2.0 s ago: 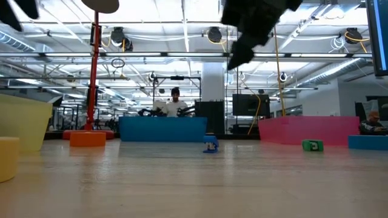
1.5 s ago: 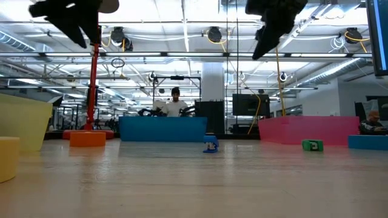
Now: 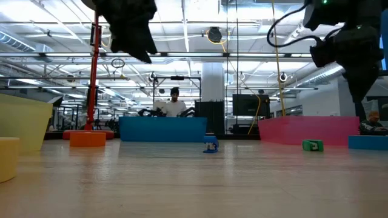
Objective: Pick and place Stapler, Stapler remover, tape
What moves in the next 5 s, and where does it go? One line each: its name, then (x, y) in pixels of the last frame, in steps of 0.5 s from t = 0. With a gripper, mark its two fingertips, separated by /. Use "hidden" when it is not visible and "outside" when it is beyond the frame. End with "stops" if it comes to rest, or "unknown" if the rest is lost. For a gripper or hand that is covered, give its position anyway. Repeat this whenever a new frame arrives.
small green stapler: (312, 145) (312, 145) (312, 145) (312, 145) (312, 145) (312, 145) (313, 145) (315, 145) (263, 84) (216, 36) (198, 24)
robot's left gripper: (154, 65)/(159, 56) (154, 74)/(158, 62) (144, 56)/(147, 43) (143, 58)/(145, 46) (142, 59)/(145, 47) (143, 58)/(145, 45) (143, 57)/(144, 45) (143, 57)/(145, 45) (151, 41)/(151, 24) (178, 24)/(177, 2) (193, 26)/(193, 4)
robot's right gripper: (355, 97)/(359, 103) (360, 110)/(370, 112) (353, 120)/(364, 120) (348, 122)/(360, 121) (315, 115)/(328, 120) (291, 125)/(308, 131) (300, 144)/(318, 148) (307, 152)/(318, 153) (250, 87)/(253, 90) (207, 29)/(208, 34) (192, 19)/(192, 24)

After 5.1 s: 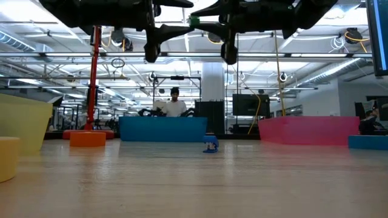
small green stapler: (194, 21) (193, 21) (193, 20) (193, 20) (192, 21) (186, 20) (185, 20) (185, 21) (179, 21) (126, 26) hidden
robot's left gripper: (194, 25)/(194, 3) (194, 29)/(196, 7) (194, 28)/(195, 7) (193, 32)/(194, 9) (194, 31)/(195, 9) (193, 34)/(194, 12) (194, 24)/(194, 14) (193, 22)/(193, 15) (191, 20)/(191, 13) (140, 40)/(142, 32) outside
robot's right gripper: (190, 19)/(190, 24) (189, 19)/(190, 24) (190, 18)/(190, 24) (190, 18)/(190, 23) (189, 20)/(189, 25) (182, 17)/(182, 22) (181, 14)/(182, 20) (182, 7)/(182, 22) (184, 13)/(184, 33) (184, 21)/(185, 39) (185, 21)/(186, 39)

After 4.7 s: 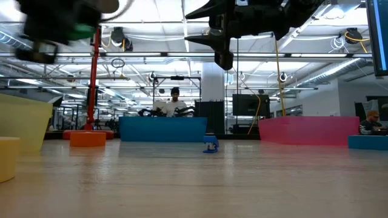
robot's left gripper: (69, 41)/(72, 31) outside outside outside outside outside outside (74, 94)/(81, 92) (89, 108)/(95, 106) (85, 125)/(95, 124) (82, 125)/(94, 124)
robot's right gripper: (185, 20)/(186, 39) (185, 21)/(186, 39) (185, 21)/(186, 39) (185, 20)/(186, 39) (185, 20)/(186, 39) (187, 18)/(187, 37) (190, 18)/(189, 36) (193, 30)/(192, 46) (193, 35)/(193, 51) (219, 47)/(218, 58) (265, 54)/(266, 63)

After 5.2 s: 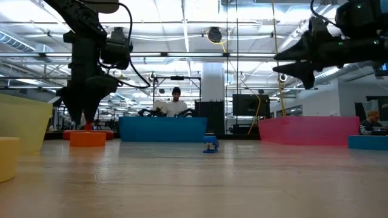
robot's left gripper: (78, 125)/(90, 124) (78, 126)/(90, 127) (76, 145)/(85, 147) (77, 144)/(79, 144) (24, 72)/(30, 71) outside outside outside (66, 46)/(85, 31) (175, 73)/(192, 56) (207, 112)/(228, 101)
robot's right gripper: (272, 60)/(273, 70) (275, 64)/(276, 73) (274, 59)/(275, 69) (274, 59)/(275, 69) (274, 59)/(275, 69) (274, 59)/(275, 69) (275, 50)/(274, 61) (275, 48)/(274, 59) stops

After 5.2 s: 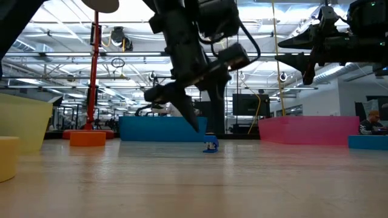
small blue stapler: (211, 144) (211, 144) (211, 144) (186, 94) (55, 13) hidden hidden hidden hidden hidden hidden
robot's left gripper: (201, 130)/(223, 121) (205, 144)/(227, 136) (206, 158)/(223, 153) (184, 100)/(191, 98) (19, 16)/(31, 16) outside outside outside outside outside outside/(12, 104)
robot's right gripper: (276, 46)/(274, 58) (276, 47)/(274, 58) (276, 48)/(274, 59) (276, 47)/(274, 58) (276, 47)/(274, 59) (276, 47)/(274, 59) (276, 47)/(274, 59) (276, 42)/(274, 54) (276, 42)/(274, 54) (279, 29)/(275, 41) (349, 53)/(350, 61)

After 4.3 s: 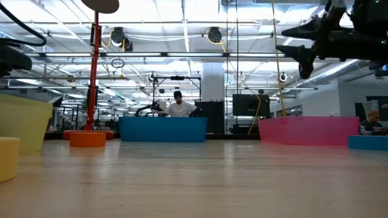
yellow plastic bin: (23, 123) (26, 123) (29, 124) (31, 124) (31, 124) (31, 124) (29, 124) (26, 123) stops
robot's left gripper: outside outside outside/(7, 104) outside outside outside outside outside outside outside (75, 48)/(96, 35)
robot's right gripper: (279, 34)/(275, 46) (309, 42)/(306, 51) outside outside (377, 68)/(377, 68) (373, 67)/(373, 67) (371, 66)/(371, 66) (370, 66)/(370, 66) (364, 64)/(364, 65) outside outside

